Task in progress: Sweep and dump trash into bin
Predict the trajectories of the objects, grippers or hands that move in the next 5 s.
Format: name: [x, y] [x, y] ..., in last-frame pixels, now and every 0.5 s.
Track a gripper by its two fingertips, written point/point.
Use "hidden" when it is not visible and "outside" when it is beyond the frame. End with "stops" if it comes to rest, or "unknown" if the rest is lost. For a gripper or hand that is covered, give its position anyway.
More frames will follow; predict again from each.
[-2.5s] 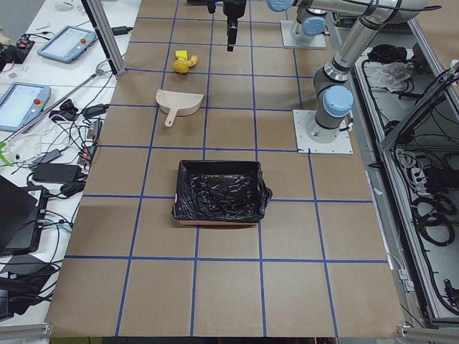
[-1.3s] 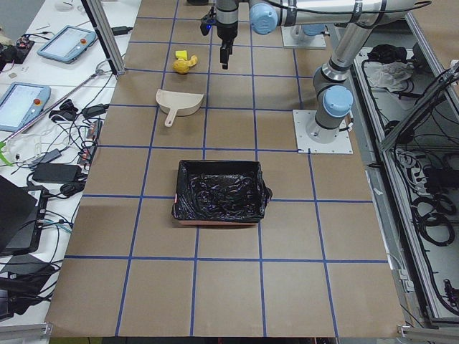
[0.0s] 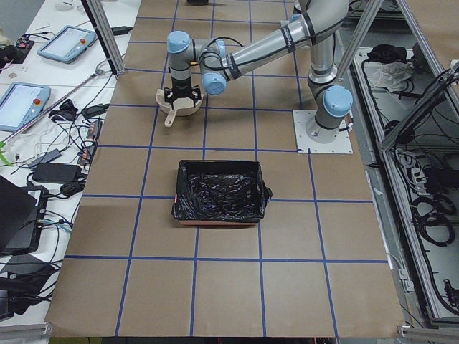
robot's left gripper: [174, 108]/[194, 106] [171, 113]/[190, 115] [168, 115]/[187, 117] [167, 118]/[186, 120] [166, 121]/[185, 123] [166, 122]/[182, 123] [170, 124]/[177, 124] [172, 123]/[175, 123] [172, 122]/[174, 123] [167, 122]/[177, 123] [168, 121]/[177, 122]
robot's right gripper: outside outside outside outside outside outside outside outside outside outside [211, 2]/outside

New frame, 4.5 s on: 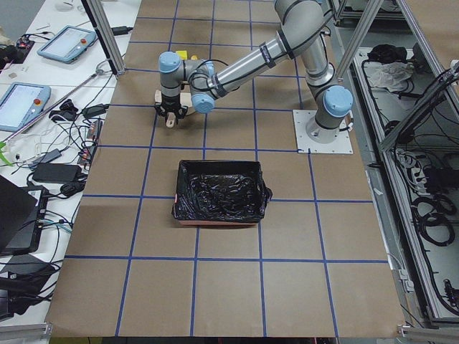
hand brush with black bristles: hidden hidden hidden [187, 23] [189, 32] [190, 35] [190, 39] [191, 44] [191, 48] [191, 52] [190, 59]
robot's right gripper: outside [211, 2]/outside [212, 13]/[212, 11] [213, 23]/[213, 20] [214, 30]/[214, 28] [216, 35]/[216, 32] [216, 38]/[217, 36] [217, 44]/[218, 41] [217, 50]/[217, 47] [216, 55]/[217, 52] [215, 63]/[216, 60]

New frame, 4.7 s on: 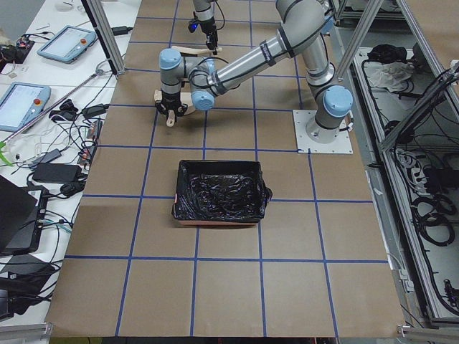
hand brush with black bristles: [191, 54] [190, 61] [189, 69] [189, 76] [189, 80] [189, 82] hidden hidden hidden hidden hidden
pale yellow crescent toy food: hidden hidden hidden [185, 89] [185, 93] [185, 96] [185, 98] stops
robot's right gripper: [216, 56]/[217, 54] [214, 65]/[216, 63] [214, 70]/[216, 68] [215, 80]/[217, 77] [216, 87]/[219, 84] [216, 93]/[218, 91] [216, 91]/[219, 88] [219, 73]/[221, 70] [216, 65]/[217, 62] [204, 67]/[204, 64] [198, 62]/[198, 59]

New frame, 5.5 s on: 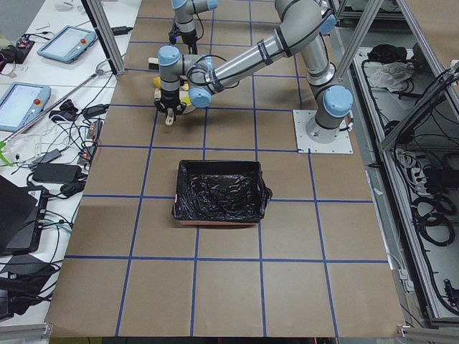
beige dustpan: [176, 102] [176, 102] [176, 102] [176, 102] [176, 102] [176, 102] [175, 100] [174, 98] [173, 96] [168, 87] [172, 93]
hand brush with black bristles: [168, 64] [170, 69] [175, 75] [181, 82] [187, 89] [188, 91] [185, 75] [179, 48] [174, 22] [176, 6] hidden
yellow-orange oval toy food: [160, 84] [160, 84] [161, 86] [162, 90] [164, 93] [164, 93] [163, 92] [163, 91] [162, 89] [156, 82] [159, 90]
pale yellow crescent toy food: [185, 100] [185, 100] [185, 100] [185, 100] [185, 100] [185, 101] [185, 100] [184, 98] [183, 96] [179, 91] [184, 98]
robot's right gripper: [197, 66]/[197, 63] [198, 70]/[198, 67] [205, 78]/[205, 75] [208, 84]/[209, 80] [215, 92]/[216, 89] [216, 95]/[218, 92] [214, 76]/[215, 73] [209, 46]/[210, 43] [202, 25]/[203, 22] [204, 7]/[204, 4] outside

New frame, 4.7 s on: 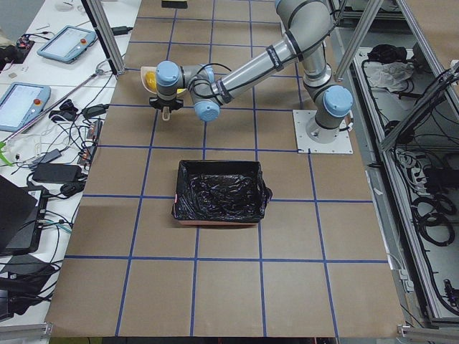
beige dustpan: [166, 84] [174, 97] [182, 110] [191, 131] [200, 158] [205, 174] [210, 189] [215, 202] [220, 207] [216, 201] [204, 184]
hand brush with black bristles: [177, 2] hidden hidden hidden [196, 1] stops
yellow-orange oval toy food: [153, 80] [161, 95] [169, 111] [177, 133] [186, 160] [189, 173] [193, 186] [195, 193] [195, 183] [194, 178] [194, 178]
pale yellow crescent toy food: [177, 89] [187, 102] [197, 115] [202, 122] hidden hidden hidden [232, 192] [231, 192] [230, 190] [231, 187]
robot's left gripper: [163, 111]/[170, 111] [169, 113]/[177, 113] [179, 129]/[187, 129] [187, 163]/[196, 164] [195, 194]/[205, 194] [197, 213]/[207, 214] [207, 223]/[217, 223] [214, 231]/[225, 231] [212, 224]/[224, 224] [216, 227]/[228, 226] [207, 219]/[219, 220]
robot's right gripper: [206, 1]/outside outside outside outside stops

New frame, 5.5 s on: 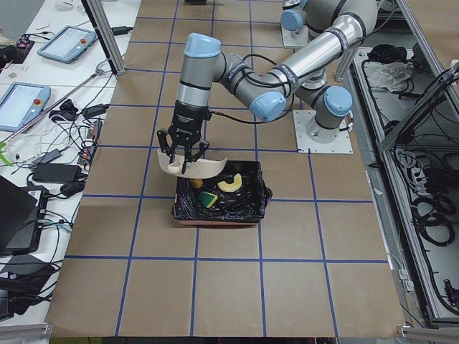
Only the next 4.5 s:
beige dustpan: [191, 166] [187, 146] [182, 127] [177, 107] [177, 104] [177, 103] [177, 103] [177, 104] stops
robot's left gripper: [172, 172]/[183, 175] [155, 131]/[164, 135] [159, 121]/[167, 124] [164, 120]/[171, 122] [167, 120]/[174, 121] [167, 119]/[173, 120] [165, 118]/[172, 120] [163, 122]/[170, 123] stops

